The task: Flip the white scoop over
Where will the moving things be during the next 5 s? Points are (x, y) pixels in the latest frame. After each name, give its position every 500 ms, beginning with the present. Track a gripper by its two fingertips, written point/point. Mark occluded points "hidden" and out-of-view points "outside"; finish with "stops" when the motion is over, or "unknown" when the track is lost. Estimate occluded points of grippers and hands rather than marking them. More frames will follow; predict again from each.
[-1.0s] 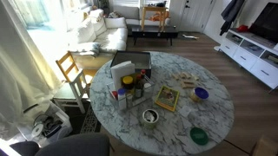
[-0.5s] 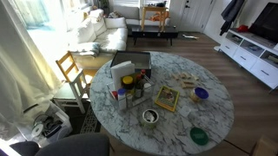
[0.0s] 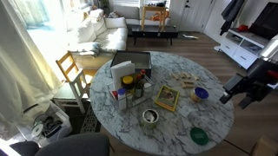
gripper: (239, 107)/(222, 103) (226, 113)/(208, 107) (218, 110)/(199, 102) (204, 111)/(185, 106) (191, 110)/(175, 105) (185, 112)/(170, 106) (183, 114)/(169, 108) (182, 117)/(167, 111) (183, 110)/(169, 103) (196, 108)/(181, 101) (196, 116)/(182, 107)

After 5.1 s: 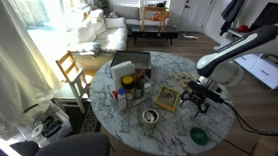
white scoop: (185, 112) (185, 112) (185, 111) (186, 109) (188, 106) hidden hidden hidden (187, 114) stops
gripper: (195, 117)/(181, 108) (192, 119)/(182, 111) (189, 116)/(182, 111) (188, 111)/(182, 106) (193, 107)/(186, 103) (194, 106)/(187, 102) (194, 109)/(186, 104) (196, 113)/(186, 107) (197, 110)/(183, 101) (199, 102)/(185, 94) (199, 104)/(182, 98)

